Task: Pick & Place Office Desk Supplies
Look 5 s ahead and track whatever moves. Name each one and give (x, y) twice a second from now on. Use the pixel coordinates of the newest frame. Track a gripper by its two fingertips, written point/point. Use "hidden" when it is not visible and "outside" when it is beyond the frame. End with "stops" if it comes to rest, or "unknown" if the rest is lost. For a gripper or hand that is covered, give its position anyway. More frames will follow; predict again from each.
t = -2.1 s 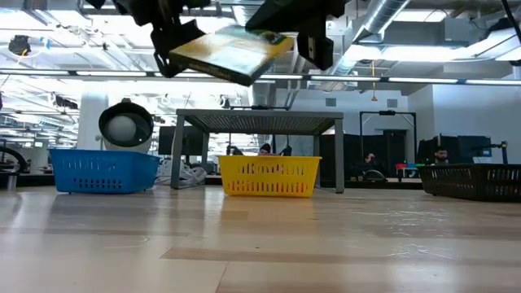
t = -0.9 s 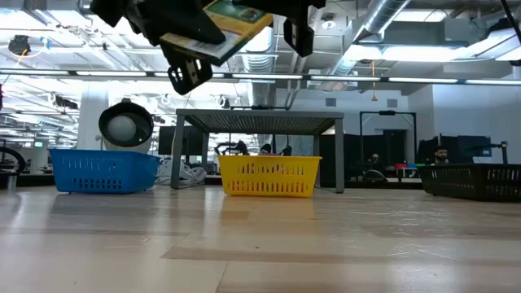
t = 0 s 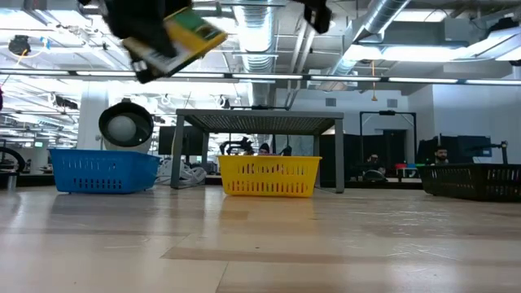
yellow and green flat box: (174, 42) (130, 103) (117, 134) (120, 145) (120, 165) hidden hidden hidden hidden hidden hidden
yellow plastic basket: (269, 176) (269, 176) (269, 176) (269, 176) (269, 176) (269, 176) (269, 176) (269, 176) (269, 176) (271, 149) (274, 116)
robot's left gripper: (180, 62)/(179, 59) (125, 122)/(126, 121) (105, 152)/(107, 152) (111, 142)/(119, 140) (137, 85)/(144, 74) (206, 13)/outside (214, 28)/(213, 14) (216, 24)/(215, 9) stops
robot's right gripper: outside outside outside/(327, 1) (338, 2)/(336, 13) (329, 29)/(327, 37) (303, 106)/(302, 110) (305, 149)/(303, 150) (300, 156)/(298, 156) (296, 168)/(294, 168) (304, 190)/(303, 190) (298, 151)/(298, 151)

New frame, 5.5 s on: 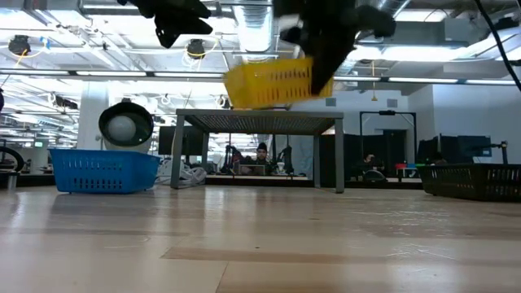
yellow plastic basket: (278, 82) (282, 77) (286, 72) (295, 75) (308, 79) (311, 84) (308, 91) (311, 94) (305, 95) (295, 95) (293, 97)
robot's left gripper: (212, 31)/(210, 17) (212, 21)/(210, 6) (216, 27)/(218, 17) (215, 28)/(219, 19) (214, 29)/(217, 19) (209, 28)/(210, 18) (200, 41)/(200, 32) (200, 39)/(200, 30) (199, 39)/(199, 30) (198, 37)/(198, 27) (191, 27)/(190, 16)
robot's right gripper: (315, 95)/(315, 95) (315, 36)/(315, 36) (297, 48)/(297, 48) (285, 74)/(285, 74) (294, 77)/(294, 77) (287, 94)/(287, 94) (293, 99)/(293, 99) (290, 99)/(290, 99) (282, 99)/(282, 99) (272, 97)/(274, 97) (269, 96)/(275, 98)

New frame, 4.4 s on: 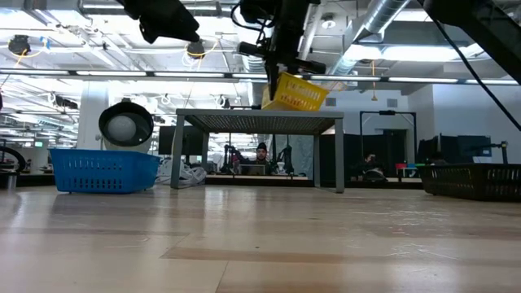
robot's left gripper: (199, 38)/(198, 29) (193, 26)/(192, 15) (188, 29)/(187, 19) (186, 30)/(185, 20) (181, 31)/(180, 21) (171, 15)/(169, 3) (169, 17)/(166, 5) (198, 22)/(198, 12) (205, 20)/(207, 10) stops
robot's right gripper: (272, 97)/(273, 97) (270, 96)/(275, 98) (259, 94)/(272, 98) (259, 88)/(273, 93) (281, 66)/(293, 70) (326, 36)/(336, 39) (418, 57)/(427, 59) (461, 122)/(471, 123) (458, 167)/(468, 166) (445, 163)/(461, 163) (446, 172)/(458, 172)

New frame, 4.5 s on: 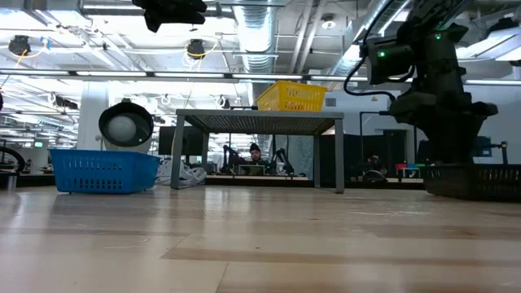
black plastic basket: (476, 181) (472, 178) (469, 174) (464, 163) (458, 124) (389, 150) (282, 160) (261, 174) (252, 179) stops
robot's left gripper: (205, 20)/(206, 10) (205, 22)/(207, 12) (206, 26)/(208, 17) (206, 26)/(208, 17) (205, 25)/(208, 16) (203, 30)/(204, 22) (189, 46)/(187, 38) (178, 53)/(172, 44) (151, 70)/(132, 63) (169, 73)/(147, 67) (159, 53)/(136, 45)
robot's right gripper: (445, 163)/(461, 163) (446, 172)/(458, 172) (461, 183)/(464, 183) (471, 161)/(472, 161) (479, 115)/(479, 115) (422, 140)/(422, 140) (323, 166)/(323, 166) (294, 147)/(299, 152) (304, 74)/(311, 98) (273, 20)/(279, 37) (257, 75)/(263, 86)

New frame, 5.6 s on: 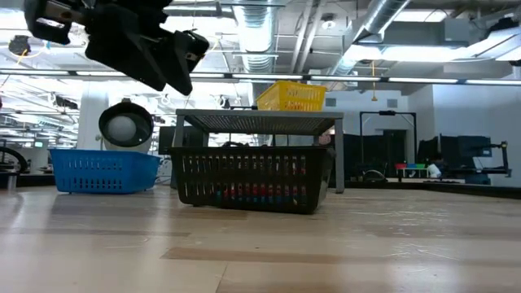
black plastic basket: (252, 179) (252, 179) (252, 179) (252, 179) (255, 179) (270, 178) (274, 171) (271, 156) (266, 134) (255, 94) (239, 47)
robot's left gripper: (190, 91)/(166, 88) (178, 142)/(151, 147) (189, 137)/(164, 149) (193, 136)/(168, 149) (210, 148)/(186, 162) (203, 158)/(200, 160) (209, 156)/(208, 156) (213, 125)/(213, 125) (227, 98)/(227, 98) (230, 28)/(230, 28) outside
robot's right gripper: outside/(368, 5) outside outside outside outside outside outside outside outside outside outside

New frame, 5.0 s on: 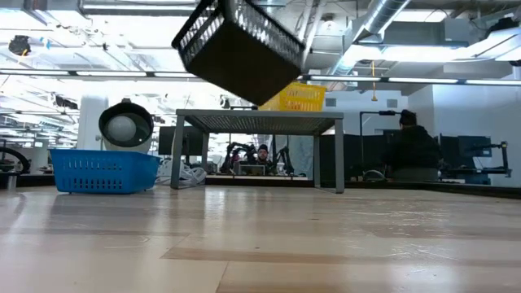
black plastic basket: (239, 47) (223, 40) (216, 45) (211, 62) (206, 80) (217, 92) (225, 94) stops
robot's left gripper: outside outside outside (196, 29)/(196, 29) (206, 54)/(206, 54) (220, 74)/(220, 74) (228, 79)/(228, 79) (227, 80)/(227, 80) (225, 82)/(225, 83) (228, 77)/(227, 79) (223, 60)/(223, 64)

